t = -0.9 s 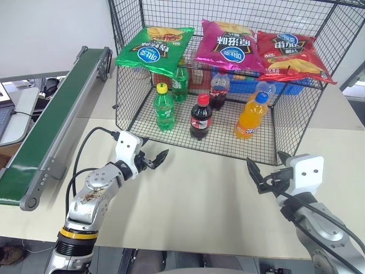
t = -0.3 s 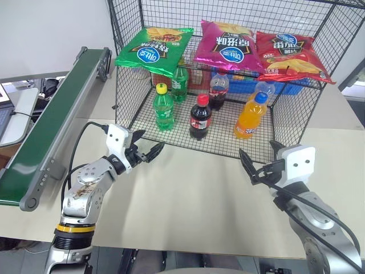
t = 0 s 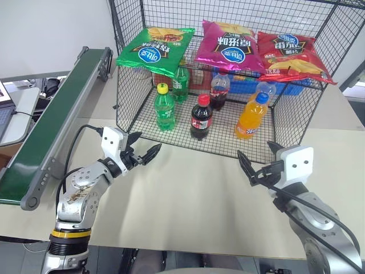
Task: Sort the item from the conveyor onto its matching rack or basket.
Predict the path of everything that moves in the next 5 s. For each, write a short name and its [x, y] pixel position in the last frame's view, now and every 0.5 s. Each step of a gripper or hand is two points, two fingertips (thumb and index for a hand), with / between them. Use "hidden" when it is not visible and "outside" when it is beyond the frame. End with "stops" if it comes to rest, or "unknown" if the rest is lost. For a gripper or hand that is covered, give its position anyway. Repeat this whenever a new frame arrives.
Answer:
green soda bottle with yellow cap: [164, 108] [164, 108] [82, 48] [78, 48] [73, 50] [59, 68] [44, 86] [29, 106] [21, 117] [102, 108] [159, 106]
left gripper: [142, 132]/[161, 144] [143, 127]/[162, 140] [141, 127]/[160, 140] [131, 127]/[152, 139] [121, 127]/[143, 136] [83, 122]/[107, 126] [45, 117]/[71, 116] [11, 113]/[41, 107] [11, 113]/[38, 109] [97, 105]/[121, 110] [153, 103]/[174, 109]
right gripper: [238, 150]/[267, 142] [234, 146]/[265, 135] [232, 143]/[261, 133] [227, 144]/[255, 133] [223, 145]/[250, 133] [205, 133]/[229, 114] [188, 121]/[208, 95] [174, 111]/[191, 80] [175, 114]/[192, 83] [192, 137]/[211, 112] [200, 134]/[226, 117]
human hand: outside [161, 86]/[176, 91] [52, 14]/[71, 21] [60, 21]/[76, 28] [63, 22]/[78, 31] outside outside outside outside outside outside

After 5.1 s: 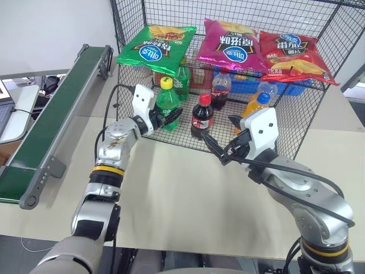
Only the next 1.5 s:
left gripper: [161, 103]/[182, 109] [161, 102]/[183, 107] [155, 103]/[177, 111] [145, 117]/[161, 130]

